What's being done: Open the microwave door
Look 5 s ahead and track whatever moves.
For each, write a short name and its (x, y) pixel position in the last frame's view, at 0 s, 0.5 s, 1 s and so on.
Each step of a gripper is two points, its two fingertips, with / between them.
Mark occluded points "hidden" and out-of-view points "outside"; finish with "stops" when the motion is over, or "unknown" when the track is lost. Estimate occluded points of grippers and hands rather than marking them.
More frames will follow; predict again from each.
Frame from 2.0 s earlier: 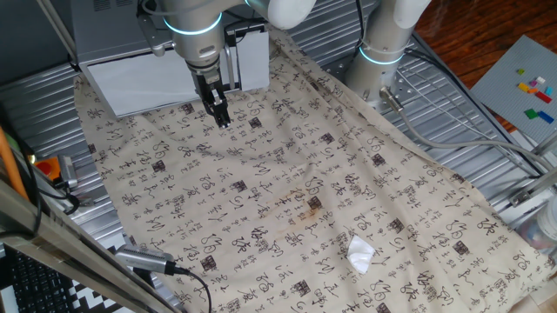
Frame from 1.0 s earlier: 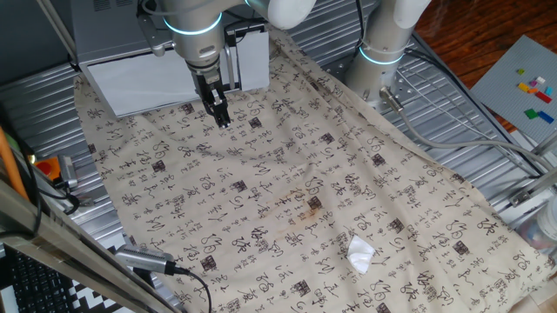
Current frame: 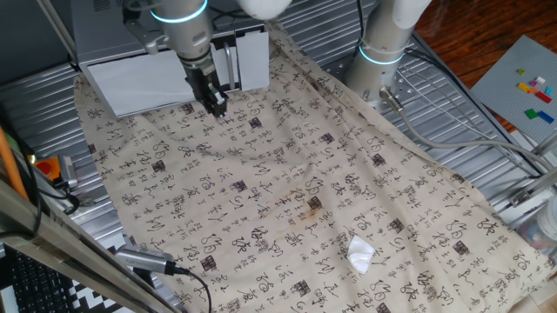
gripper: (220, 120)/(211, 111) (216, 116)/(216, 116) (215, 115)/(215, 115) (209, 109)/(209, 109) (210, 107)/(210, 107) (208, 106)/(208, 106) (209, 106)/(209, 106) (209, 104)/(209, 104) (210, 96)/(210, 96) (220, 84)/(220, 84) (221, 83)/(221, 83)

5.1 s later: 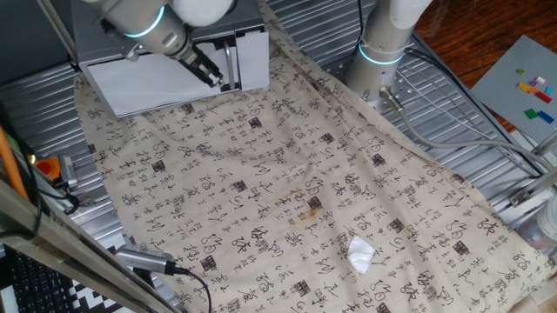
gripper: (221, 83)/(221, 83) (221, 83)/(221, 83) (221, 83)/(221, 83) (222, 82)/(222, 82) (221, 82)/(221, 82) (222, 82)/(222, 81) (226, 78)/(221, 75) stops

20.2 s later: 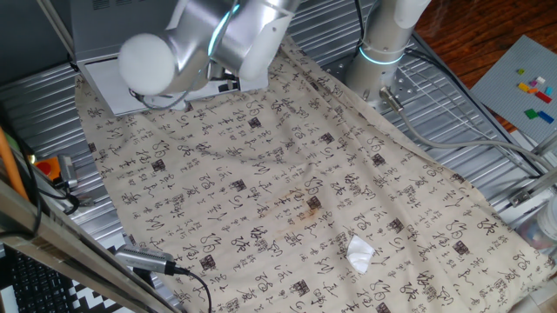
gripper: (230, 70)/(223, 69) (230, 70)/(223, 69) (241, 73)/(233, 73) (248, 73)/(241, 75) (249, 69)/(242, 72) (241, 68)/(235, 71) (239, 65)/(232, 68) (235, 65)/(228, 67) (232, 63)/(225, 66) stops

